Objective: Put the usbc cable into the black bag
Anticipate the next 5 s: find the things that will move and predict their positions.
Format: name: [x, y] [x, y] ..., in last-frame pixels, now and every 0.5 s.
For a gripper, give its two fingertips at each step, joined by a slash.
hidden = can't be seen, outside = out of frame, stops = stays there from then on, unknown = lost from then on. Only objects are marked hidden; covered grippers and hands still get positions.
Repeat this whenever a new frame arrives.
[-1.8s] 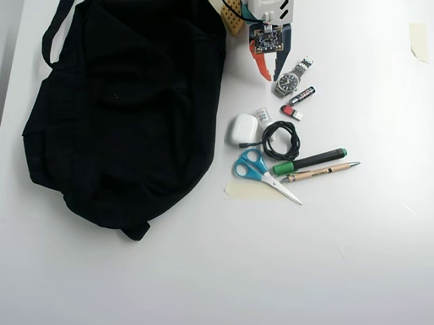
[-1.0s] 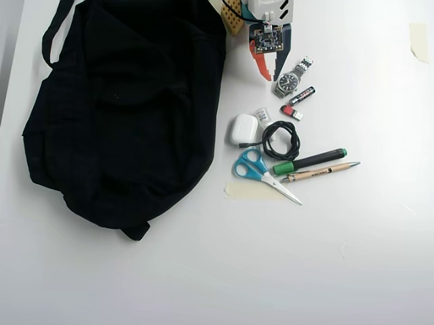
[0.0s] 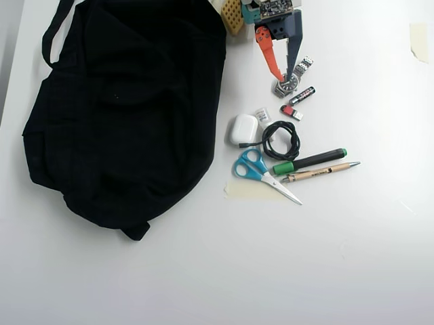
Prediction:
orange and grey gripper: [283, 81]/[288, 81] [294, 94]/[300, 95] [313, 108]/[318, 110] [322, 118]/[327, 122] [293, 108]/[301, 116] [278, 100]/[292, 116] [272, 109]/[286, 127] [277, 115]/[291, 134] [282, 121]/[297, 141] [288, 124]/[304, 145] [280, 125]/[297, 147]

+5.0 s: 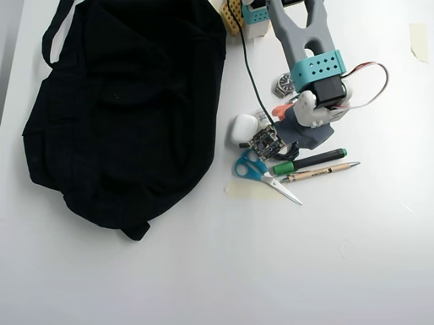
coiled black USB-C cable: [279, 141] [279, 141] [279, 141] [279, 141] [279, 142] [279, 144] [282, 153] [289, 163] [306, 161] [309, 133] [312, 105]
black marker with green cap: [310, 161] [310, 161] [310, 161] [310, 161] [310, 161] [310, 162] [313, 168] [316, 173] stops
wooden ballpoint pen: [319, 172] [319, 172] [319, 172] [319, 172] [319, 172] [320, 172] [322, 174] [326, 178] stops
orange and grey gripper: [280, 125]/[297, 147] [279, 123]/[294, 147] [278, 121]/[290, 145] [275, 121]/[286, 144] [273, 123]/[283, 143] [276, 128]/[282, 143] [281, 139]/[284, 143] [286, 147]/[289, 152] [296, 146]/[300, 151] [295, 121]/[300, 125] [295, 95]/[300, 100]

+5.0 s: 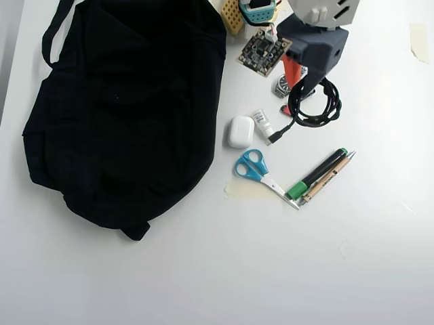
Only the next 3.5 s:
coiled black USB-C cable: [312, 105] [262, 91] [213, 77] [170, 45] [161, 37] stops
orange and grey gripper: [295, 95]/[300, 100] [249, 81]/[254, 86] [203, 67]/[209, 72] [159, 20]/[169, 34] [240, 51]/[247, 55] [261, 68]/[267, 69] [259, 77]/[264, 78] [258, 82]/[263, 83]

